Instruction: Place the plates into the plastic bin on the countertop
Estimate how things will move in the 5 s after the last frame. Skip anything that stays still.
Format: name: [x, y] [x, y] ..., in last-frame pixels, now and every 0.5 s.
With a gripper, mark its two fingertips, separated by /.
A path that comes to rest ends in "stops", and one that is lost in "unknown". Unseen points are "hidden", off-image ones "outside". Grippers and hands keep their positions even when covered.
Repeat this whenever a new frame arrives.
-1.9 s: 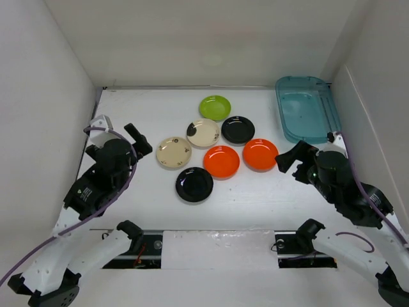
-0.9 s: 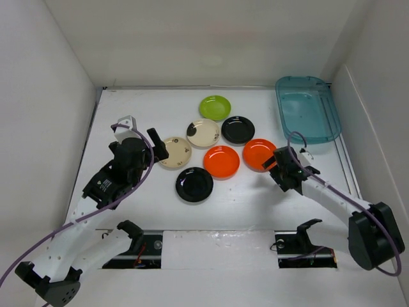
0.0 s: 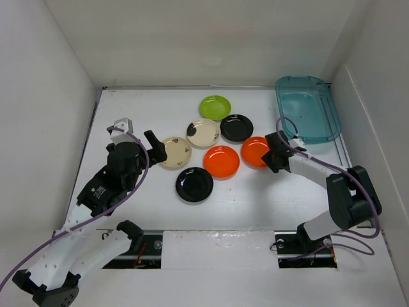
orange plate: [258, 152] [251, 145] [250, 145] [289, 102] [300, 100] [302, 108] [303, 111] [303, 111] [303, 111] [303, 111] hidden
black plate: [237, 128] [233, 121] [233, 120] [233, 120] [233, 120] [233, 120] [233, 120] [233, 120] [232, 119] [230, 116] [251, 94]
green plate: [215, 108] [210, 102] [210, 102] [210, 102] [210, 102] [210, 102] [210, 102] [210, 102] [209, 101] [206, 99] [206, 99]
robot's right gripper: [266, 160]/[270, 165] [266, 156]/[266, 156] [264, 153]/[264, 153] [297, 110]/[297, 110] [313, 111]/[313, 111] [309, 100]/[315, 113] [256, 83]/[270, 97] [237, 124]/[249, 135] [238, 121]/[245, 128] [243, 125]/[243, 125] [259, 110]/[259, 110]

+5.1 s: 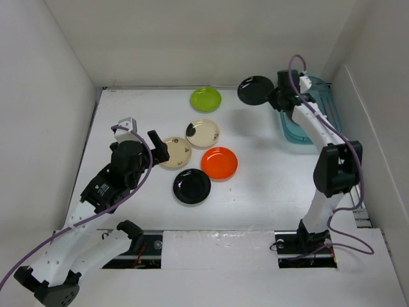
black plate: [256, 90] [306, 102] [300, 110] stops
cream plate with dark patch: [203, 133] [203, 133] [203, 133] [203, 133] [203, 133] [203, 133] [203, 133] [203, 133] [219, 127] [294, 91] [304, 102]
robot's left gripper: [141, 151]/[166, 144] [143, 151]/[168, 145] [144, 152]/[169, 146] [145, 151]/[170, 146] [148, 152]/[173, 147] [146, 151]/[171, 144] [142, 131]/[165, 121] [137, 134]/[159, 123] [139, 134]/[161, 124] [142, 134]/[164, 124] [142, 133]/[165, 125]
robot's right gripper: [270, 99]/[270, 99] [316, 113]/[316, 113] [311, 114]/[313, 118] [299, 84]/[307, 100] [228, 80]/[238, 89] [223, 101]/[233, 110] [222, 116]/[233, 123] [214, 132]/[219, 135] [229, 128]/[229, 128] [308, 109]/[308, 109] [313, 111]/[313, 111]

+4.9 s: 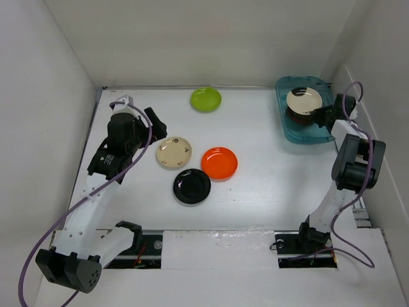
cream plate with dark patch: [304, 101] [304, 109] stops
orange plate: [219, 163] [219, 163] [219, 163] [219, 163] [219, 163] [229, 148] [286, 100] [309, 96] [304, 104] stops
robot's left gripper: [142, 133]/[165, 125] [143, 133]/[165, 125] [143, 134]/[165, 125] [142, 139]/[165, 129] [143, 139]/[165, 129] [143, 138]/[165, 129] [144, 138]/[166, 130] [147, 137]/[169, 129] [148, 137]/[170, 129] [146, 137]/[168, 129] [137, 143]/[158, 131]
robot's right gripper: [312, 113]/[312, 113] [314, 102]/[316, 116] [278, 77]/[288, 88] [227, 146]/[238, 151] [232, 157]/[236, 159] [240, 154]/[240, 154] [299, 106]/[299, 106] [320, 103]/[320, 103] [315, 104]/[317, 112] [293, 77]/[300, 89] [205, 146]/[213, 149]

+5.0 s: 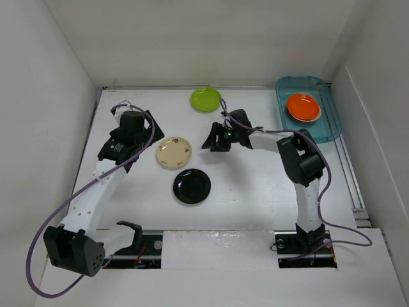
beige patterned plate: [174, 152] [174, 152] [180, 152] [283, 86] [298, 101] [304, 107] stops
black plate: [192, 186] [192, 186] [192, 186] [192, 186] [192, 186] [192, 186] [192, 186] [190, 186] [216, 141] [302, 98] [312, 101]
robot's left gripper: [137, 143]/[158, 131] [136, 143]/[158, 131] [138, 143]/[160, 132] [151, 138]/[173, 131] [156, 139]/[177, 133] [157, 139]/[178, 134] [148, 142]/[169, 132] [147, 142]/[168, 133] [148, 142]/[169, 133] [150, 141]/[171, 133] [151, 140]/[172, 132]
robot's right gripper: [203, 147]/[211, 150] [188, 149]/[191, 150] [196, 149]/[196, 149] [296, 97]/[296, 97] [314, 109]/[314, 110] [309, 92]/[315, 104] [217, 165]/[225, 167] [203, 179]/[205, 180] [231, 142]/[231, 142] [316, 104]/[316, 104] [321, 112]/[321, 112]

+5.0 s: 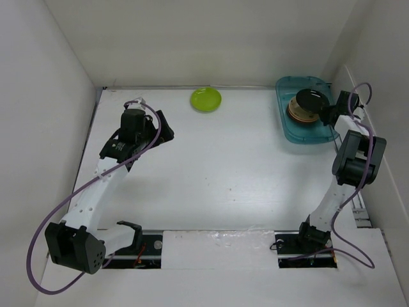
black plate: [313, 101] [304, 107] stops
green plate: [206, 99] [206, 99] [206, 99] [206, 99] [206, 99] [208, 103] [216, 121] [218, 135] [220, 135] [293, 98] [305, 102]
robot's left gripper: [151, 140]/[172, 132] [152, 141]/[173, 133] [175, 134]/[191, 122] [190, 125]/[203, 112] [195, 109]/[199, 105] [197, 109]/[197, 109] [194, 123]/[194, 123] [199, 141]/[199, 140] [188, 148]/[204, 139] [166, 133]/[186, 125] [170, 141]/[190, 137]
robot's right gripper: [321, 113]/[321, 113] [315, 100]/[317, 115] [288, 102]/[294, 119] [263, 132]/[271, 142] [259, 143]/[267, 152] [259, 144]/[267, 153] [249, 140]/[260, 150] [232, 138]/[241, 143] [231, 137]/[231, 137] [301, 106]/[301, 107] [311, 109]/[311, 110]

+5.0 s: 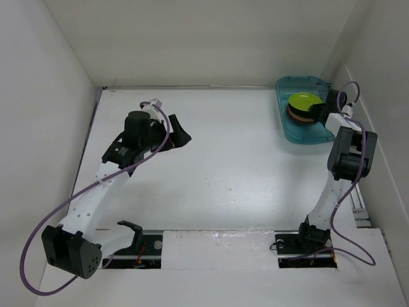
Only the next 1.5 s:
robot's left gripper: [170, 141]/[190, 137] [172, 144]/[192, 140] [172, 145]/[192, 141] [145, 139]/[169, 131]
robot's right gripper: [311, 110]/[311, 110] [314, 97]/[315, 110] [312, 98]/[314, 113] [269, 108]/[286, 120]

